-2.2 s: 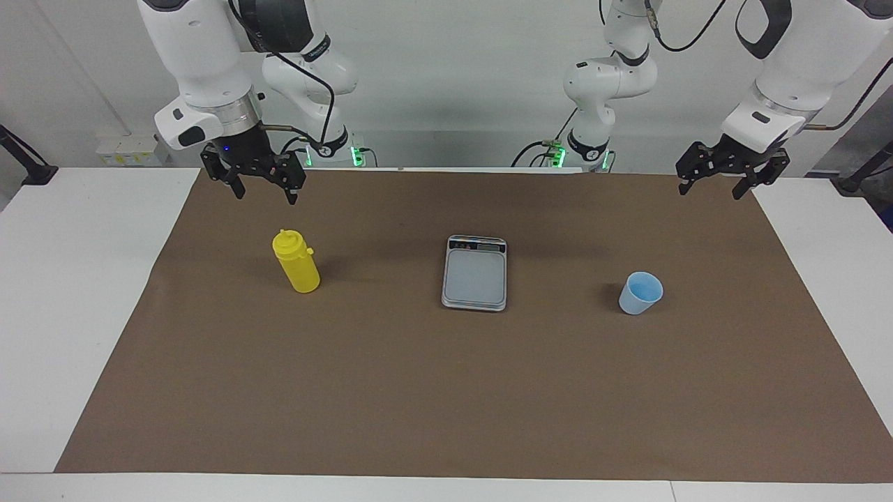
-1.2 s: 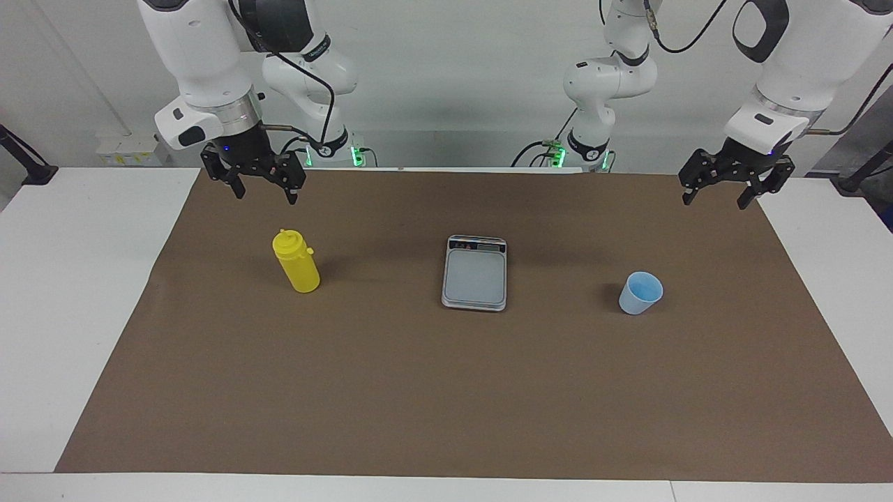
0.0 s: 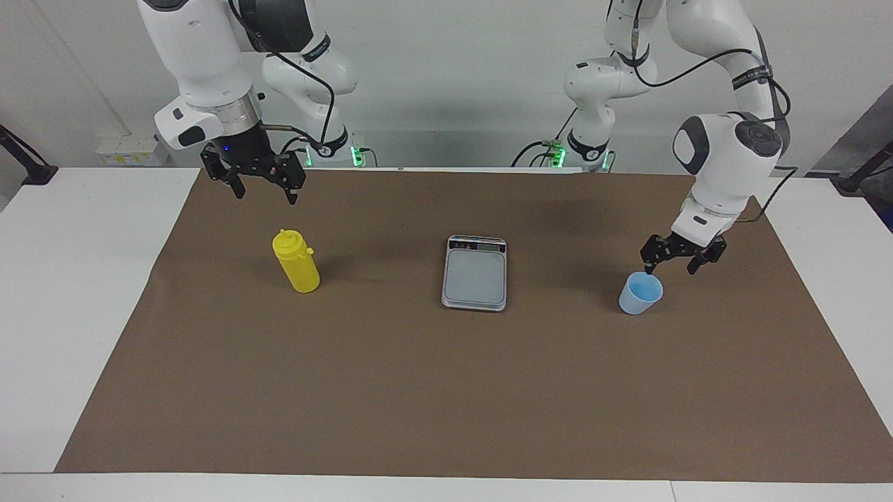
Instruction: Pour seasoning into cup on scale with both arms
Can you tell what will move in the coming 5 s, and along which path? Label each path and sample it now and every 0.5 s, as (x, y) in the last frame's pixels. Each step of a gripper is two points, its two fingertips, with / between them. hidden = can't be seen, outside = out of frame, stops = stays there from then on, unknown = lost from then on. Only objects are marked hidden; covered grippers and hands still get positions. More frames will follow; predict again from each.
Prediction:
blue plastic cup: (640, 293) (640, 293) (640, 293) (642, 293) (596, 278) (524, 262) (484, 271) stops
robot's left gripper: (654, 270)/(694, 267) (647, 286)/(684, 282) (646, 292)/(670, 289) (659, 291)/(661, 291) (624, 271)/(625, 270) (530, 266)/(531, 266) (493, 276)/(495, 276) (491, 279)/(495, 278) (480, 280)/(515, 278) (549, 259)/(592, 256) (627, 233)/(675, 234)
robot's right gripper: (243, 195)/(292, 200) (243, 195)/(292, 200) (243, 195)/(292, 200) (243, 195)/(292, 200) (243, 195)/(292, 200) (243, 195)/(292, 200) (243, 195)/(292, 200) (243, 195)/(292, 200) (235, 195)/(283, 201) (231, 195)/(279, 202) (206, 203)/(243, 218)

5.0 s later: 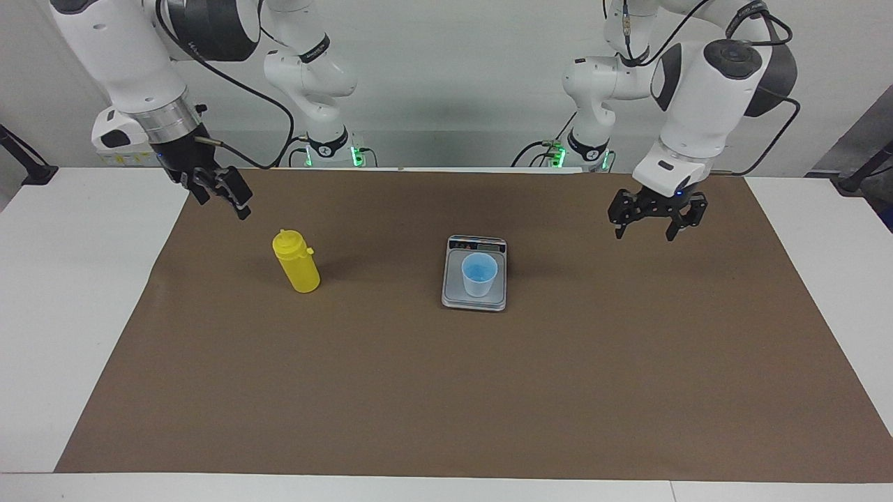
yellow squeeze bottle: (296, 262) (296, 262) (296, 262) (296, 262) (297, 262) (305, 265) (329, 279) (357, 289) (385, 289) (407, 290) (420, 297)
robot's left gripper: (622, 236)/(670, 236) (672, 198)/(724, 199) (675, 197)/(727, 198) (676, 208)/(727, 209) (678, 207)/(728, 209) stops
robot's right gripper: (206, 201)/(244, 215) (222, 228)/(238, 255) (247, 250)/(253, 281) (279, 256)/(281, 287) (296, 250)/(297, 281) (308, 255)/(308, 276) (340, 278)/(337, 299) (359, 284)/(355, 305) (379, 288)/(381, 307) (398, 287)/(410, 302) (421, 296)/(437, 307)

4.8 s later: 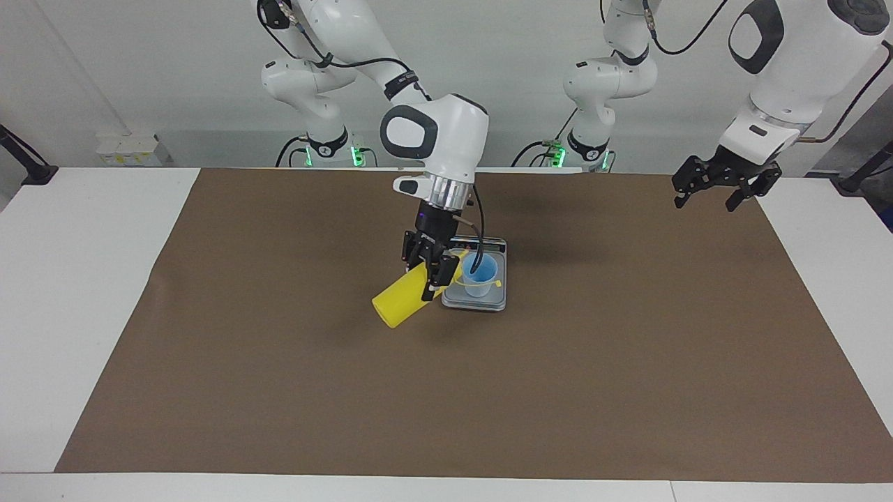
yellow squeeze bottle: (414, 291) (425, 302) (433, 303) (437, 303) (437, 303) (421, 305) (384, 304) (354, 293) (349, 265) (350, 259) (320, 272)
robot's right gripper: (409, 288)/(424, 301) (424, 306)/(442, 316) (428, 303)/(448, 313) (433, 302)/(454, 312) (433, 302)/(454, 312) (413, 308)/(430, 318) (382, 301)/(389, 316) (352, 290)/(354, 310) (348, 259)/(349, 281) (354, 253)/(354, 275) (324, 265)/(323, 288)

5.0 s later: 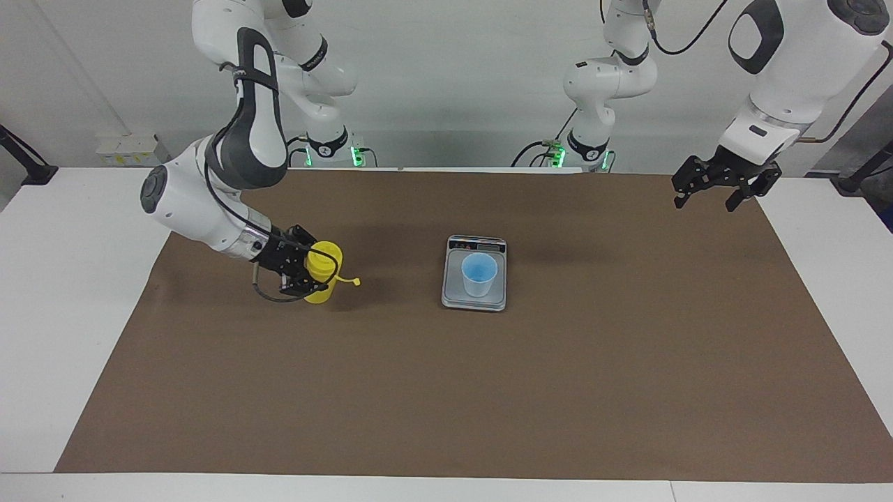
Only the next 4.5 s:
yellow squeeze bottle: (321, 272) (307, 273) (296, 276) stops
robot's right gripper: (327, 265)/(325, 288) (307, 265)/(306, 286) (299, 256)/(297, 290) (267, 245)/(268, 277) (277, 232)/(297, 255) (281, 232)/(319, 246) (260, 206)/(305, 216) (262, 195)/(307, 204) stops

